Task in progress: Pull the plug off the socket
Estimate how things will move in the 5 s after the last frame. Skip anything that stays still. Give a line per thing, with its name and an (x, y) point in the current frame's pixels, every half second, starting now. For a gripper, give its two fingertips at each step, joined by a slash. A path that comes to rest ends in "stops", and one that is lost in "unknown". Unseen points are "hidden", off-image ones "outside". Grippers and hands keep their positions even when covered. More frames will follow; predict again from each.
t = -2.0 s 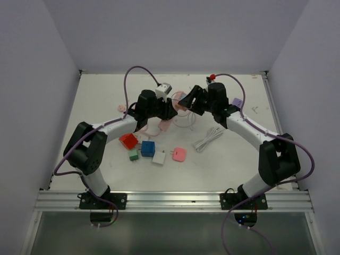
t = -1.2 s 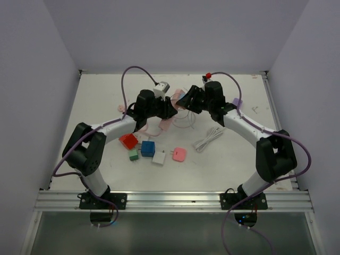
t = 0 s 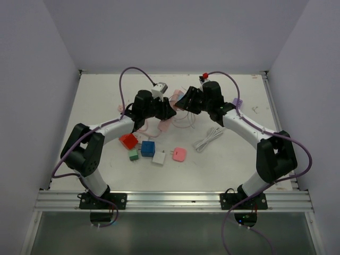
pink power strip: (170, 110) (171, 112) (152, 108) (160, 116) (166, 119) (164, 115) (164, 113) (165, 114) (166, 114) (166, 113) (159, 112)
salmon charger plug with pink cable: (178, 106) (178, 107) (185, 112) (185, 96) (196, 105) (195, 121) (194, 128) stops
light blue charger plug with thin cable: (182, 98) (182, 99) (161, 95) (173, 106) (182, 112) (179, 106) (178, 104) (180, 105) stops
robot's left gripper: (171, 111)/(174, 112) (171, 112)/(175, 113) (152, 109)/(156, 109) (161, 117)/(165, 119) (168, 120)/(171, 123) (164, 113)/(168, 115) (165, 114)/(168, 116) (167, 114)/(170, 117) (169, 114)/(172, 116) (169, 113)/(172, 115) (166, 113)/(169, 115)
robot's right gripper: (176, 105)/(183, 107) (178, 107)/(184, 109) (182, 111)/(189, 114) (182, 96)/(189, 98) (193, 105)/(201, 107) (194, 126)/(201, 129) (191, 114)/(204, 118) (185, 99)/(196, 102) (179, 103)/(187, 105) (180, 103)/(184, 105) (180, 105)/(183, 106)

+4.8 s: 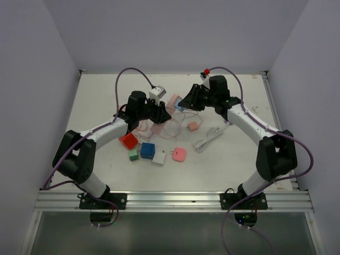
pink power strip: (166, 114) (147, 108) (139, 101) (150, 105) (162, 110) (164, 113) (167, 116) (166, 119) (166, 126) (152, 106) (139, 90)
light blue charger plug with thin cable: (180, 105) (184, 108) (203, 110) (203, 120) (199, 128) (197, 130) (196, 133) stops
robot's left gripper: (166, 114)/(170, 116) (147, 106)/(152, 106) (139, 100)/(144, 101) (142, 102)/(146, 102) (164, 112)/(168, 114) (167, 114)/(171, 117) (169, 117)/(173, 120) (167, 121)/(171, 123) (167, 129)/(170, 131) (152, 104)/(156, 105) (138, 94)/(142, 95)
robot's right gripper: (180, 105)/(183, 106) (184, 107)/(187, 109) (198, 110)/(202, 111) (206, 119)/(210, 121) (193, 126)/(201, 128) (180, 117)/(189, 116) (178, 112)/(183, 111) (182, 109)/(183, 109) (186, 105)/(187, 105) (186, 109)/(193, 109) (188, 107)/(203, 107)

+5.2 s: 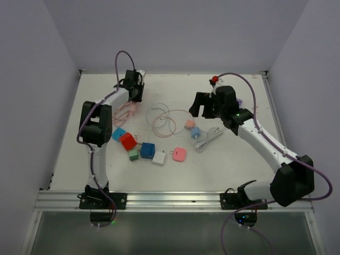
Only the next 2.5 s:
pink power strip: (137, 95) (138, 97) (141, 100) stops
robot's left gripper: (135, 98)/(140, 99) (128, 97)/(143, 99) (118, 80)/(136, 80) (84, 97)/(107, 93) (71, 122)/(94, 116) (69, 133)/(92, 126)
robot's right gripper: (190, 110)/(205, 110) (198, 111)/(216, 111) (221, 109)/(243, 110) (249, 117)/(273, 121) (261, 131)/(286, 135) (259, 136)/(283, 138)

